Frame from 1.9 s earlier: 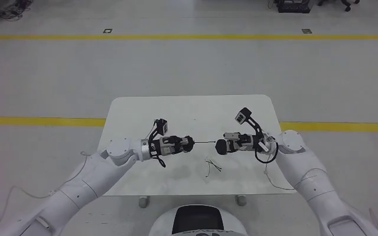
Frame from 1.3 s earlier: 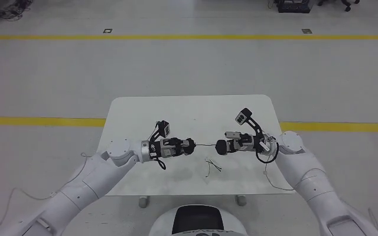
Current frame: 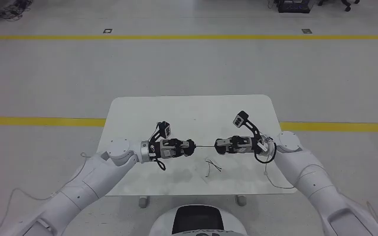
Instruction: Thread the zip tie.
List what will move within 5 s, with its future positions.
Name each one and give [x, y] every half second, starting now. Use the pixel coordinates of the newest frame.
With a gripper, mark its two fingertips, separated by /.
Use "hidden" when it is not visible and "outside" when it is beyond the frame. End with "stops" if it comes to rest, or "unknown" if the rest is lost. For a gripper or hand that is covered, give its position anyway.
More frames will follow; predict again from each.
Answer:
black zip tie: [203, 146] [203, 146] [203, 146] [203, 146] [203, 146] [201, 148] [198, 149] [196, 151] stops
robot's left gripper: [195, 145]/[195, 145] [195, 145]/[195, 145] [195, 145]/[195, 145] [195, 145]/[195, 145] [195, 145]/[195, 145] [194, 155]/[195, 137] [196, 159]/[197, 137] [198, 159]/[200, 137] [199, 159]/[200, 139] [204, 150]/[204, 150] [203, 152]/[203, 146]
robot's right gripper: [216, 143]/[215, 146] [215, 144]/[214, 145] [215, 144]/[214, 146] [215, 146]/[215, 146] [215, 145]/[215, 146] [213, 146]/[213, 146] [210, 147]/[210, 148] [208, 149]/[208, 150] stops

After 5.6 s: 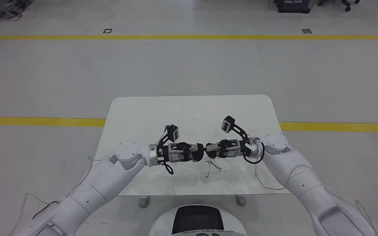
black zip tie: [193, 151] [193, 151] [193, 151] [191, 150] [189, 149] [183, 146] [171, 140] [162, 141] [161, 144] stops
robot's left gripper: [203, 152]/[203, 148] [203, 151]/[203, 148] [203, 151]/[203, 149] [203, 151]/[203, 151] [199, 147]/[199, 147] [194, 144]/[194, 144] [181, 138]/[181, 138] [172, 137]/[172, 137] [171, 145]/[171, 145] stops
robot's right gripper: [205, 150]/[205, 150] [204, 150]/[204, 151] [203, 151]/[203, 151] [203, 150]/[203, 151] [215, 136]/[210, 151] [218, 134]/[211, 153] [218, 134]/[211, 153] [218, 134]/[211, 153] [218, 134]/[211, 153] [211, 143]/[218, 149] [210, 148]/[223, 137]

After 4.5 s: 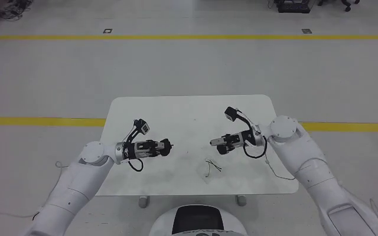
robot's right gripper: [211, 143]/[218, 149] [210, 148]/[223, 137] [208, 153]/[221, 138] [209, 162]/[221, 140] [208, 167]/[219, 142] [212, 173]/[220, 145] [210, 175]/[216, 146] [210, 179]/[215, 149] [208, 174]/[211, 158] [208, 176]/[211, 161] [209, 178]/[212, 163]

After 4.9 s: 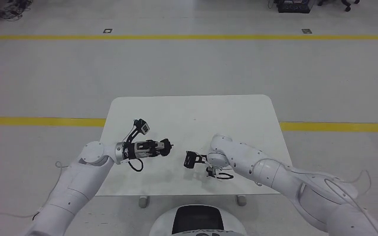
robot's right gripper: [209, 177]/[212, 162] [210, 180]/[213, 165] [209, 178]/[212, 168] [210, 177]/[212, 169] [203, 174]/[207, 162] [201, 171]/[207, 156] [195, 176]/[212, 152] [185, 173]/[210, 157] [188, 173]/[214, 159] [190, 170]/[214, 160] [198, 169]/[211, 164]

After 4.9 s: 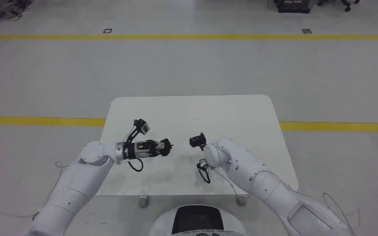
bent black zip tie: [209, 169] [209, 169] [209, 169] [209, 169] [209, 169] [208, 169] [207, 170] [206, 170] [205, 169] [204, 167] [203, 162]
robot's right gripper: [197, 168]/[210, 163] [201, 169]/[212, 165] [202, 169]/[211, 166] [203, 169]/[211, 167] [206, 168]/[207, 168] [206, 168]/[206, 168] [203, 170]/[204, 170] [206, 171]/[206, 171] [206, 170]/[206, 170] [205, 167]/[205, 167] [202, 163]/[202, 163]

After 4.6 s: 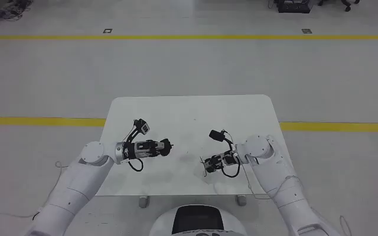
black zip tie: [161, 147] [161, 147] [161, 147] [169, 149] [178, 147] [182, 144] [182, 142] [181, 141] [181, 140] [179, 140] [178, 140]
bent black zip tie: [204, 166] [202, 161] [200, 156] [201, 146] [201, 141] [202, 141] [202, 143] [203, 145] stops
robot's left gripper: [171, 145]/[171, 145] [171, 145]/[171, 145] [171, 145]/[171, 145] [179, 149]/[179, 149] [191, 143]/[191, 143] [192, 139]/[192, 139] [192, 137]/[192, 137] [191, 136]/[191, 136] [191, 136]/[191, 136] [190, 137]/[190, 137] [188, 137]/[188, 137]
robot's right gripper: [204, 167]/[205, 167] [201, 161]/[201, 161] [199, 153]/[199, 153] [200, 142]/[200, 143] [200, 138]/[200, 138] [202, 137]/[202, 137] [204, 139]/[204, 140] [203, 143]/[203, 144] stops

